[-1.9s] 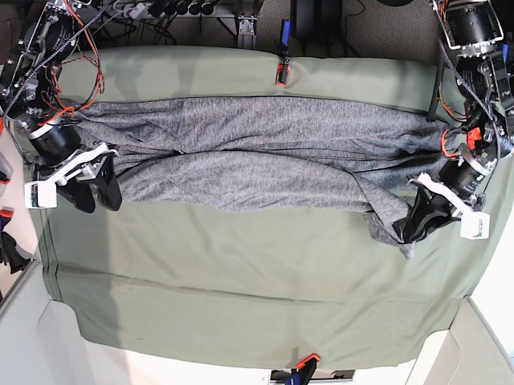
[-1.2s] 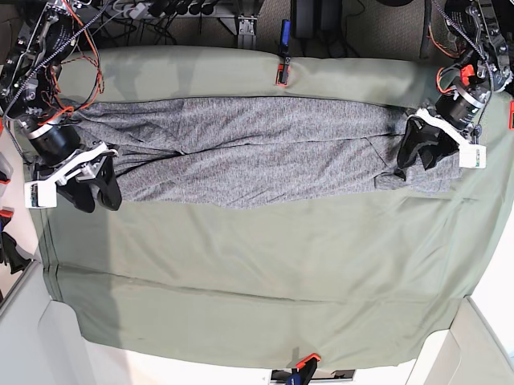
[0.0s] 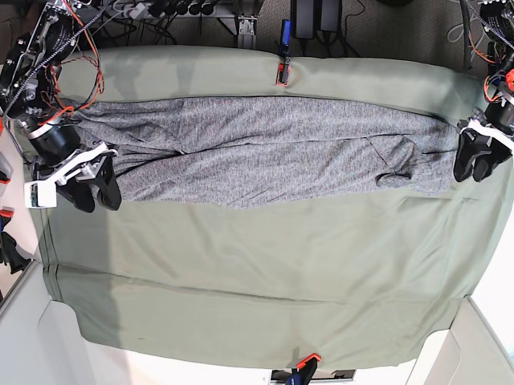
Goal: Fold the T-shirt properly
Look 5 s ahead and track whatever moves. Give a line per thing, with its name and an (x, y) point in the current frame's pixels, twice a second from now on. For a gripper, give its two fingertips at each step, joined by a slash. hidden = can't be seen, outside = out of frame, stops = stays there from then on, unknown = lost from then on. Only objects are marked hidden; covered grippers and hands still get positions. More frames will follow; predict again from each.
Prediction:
grey T-shirt: (254, 150) (254, 150) (254, 150) (254, 150) (254, 150) (254, 150) (253, 150) (253, 150) (253, 150) (239, 150) (222, 150)
robot's left gripper: (477, 182)/(458, 183) (479, 172)/(461, 174) (491, 173)/(475, 178) (483, 172)/(466, 175) (494, 172)/(477, 176) (477, 170)/(463, 178) (448, 165)/(435, 171) (438, 162)/(428, 169) (438, 171)/(437, 172) (448, 172)/(447, 173) (368, 182)/(366, 181)
robot's right gripper: (115, 229)/(93, 231) (116, 228)/(93, 231) (117, 223)/(95, 225) (120, 214)/(99, 215) stops

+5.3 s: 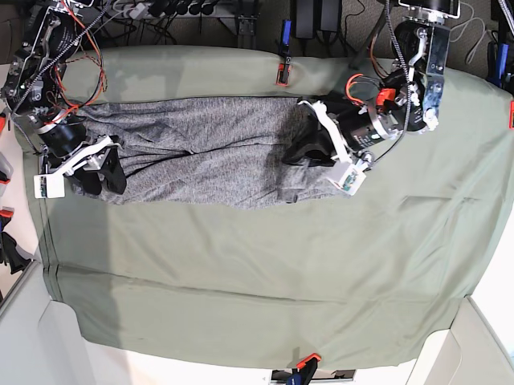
grey T-shirt: (212, 150) (210, 150) (210, 150) (210, 150) (210, 150) (199, 150) (189, 150) (221, 151) (236, 149) stops
robot's left gripper: (284, 172)/(281, 170) (259, 178)/(237, 156) (257, 197)/(230, 171) (281, 208)/(252, 184) (282, 207)/(253, 183) (362, 218)/(332, 202) (366, 203)/(337, 186) (378, 203)/(349, 184) (368, 201)/(340, 180) (362, 198)/(336, 177) (382, 205)/(356, 185)
robot's right gripper: (120, 213)/(99, 214) (121, 214)/(101, 215) (71, 215)/(52, 212) (71, 179)/(53, 172) (110, 182)/(90, 179) (55, 184)/(54, 184) (91, 208)/(90, 208) (288, 181)/(287, 181) (341, 147)/(318, 167) (348, 160)/(327, 184) (344, 102)/(339, 134)

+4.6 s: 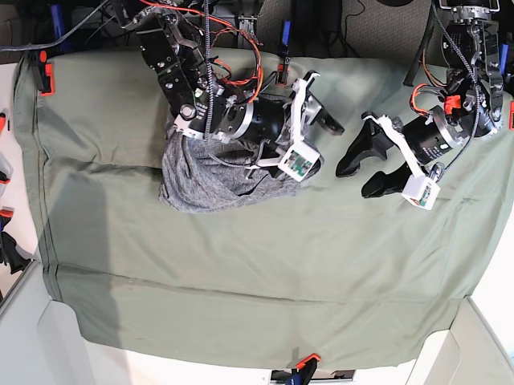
robot's left gripper: (362, 198)/(335, 177) (394, 210)/(368, 191) (373, 167)/(357, 153) (261, 117)/(259, 114) (241, 111)/(240, 109) (247, 113)/(245, 111) (247, 122)/(246, 120) (262, 119)/(260, 117) (234, 92)/(233, 90) (249, 95)/(248, 93) (269, 109)/(268, 108)
robot's right gripper: (348, 147)/(329, 174) (344, 109)/(339, 140) (323, 208)/(303, 236) (298, 230)/(298, 230) (277, 196)/(277, 196) (295, 187)/(295, 187) (317, 233)/(317, 233) (261, 282)/(261, 282) (237, 290)/(237, 290) (236, 264)/(236, 264) (229, 248)/(229, 248)

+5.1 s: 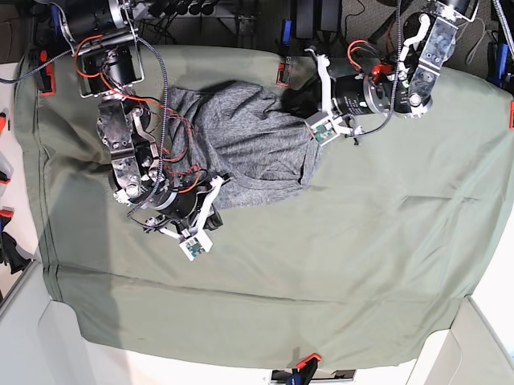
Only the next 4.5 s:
grey T-shirt: (240, 147) (256, 159) (267, 171) (275, 184) (288, 176) stops
robot's left gripper: (283, 113)/(283, 112) (307, 147)/(306, 146) (317, 213)/(316, 212) (318, 243)/(317, 242) (358, 212)/(358, 211) (406, 188)/(405, 188) (400, 96)/(399, 95) (402, 6)/(401, 6) outside outside
robot's right gripper: (226, 247)/(226, 247) (226, 248)/(226, 248) (231, 242)/(231, 242) (238, 206)/(238, 206) (259, 192)/(259, 192) (177, 204)/(177, 204) (154, 134)/(154, 134) (159, 40)/(159, 40) outside outside

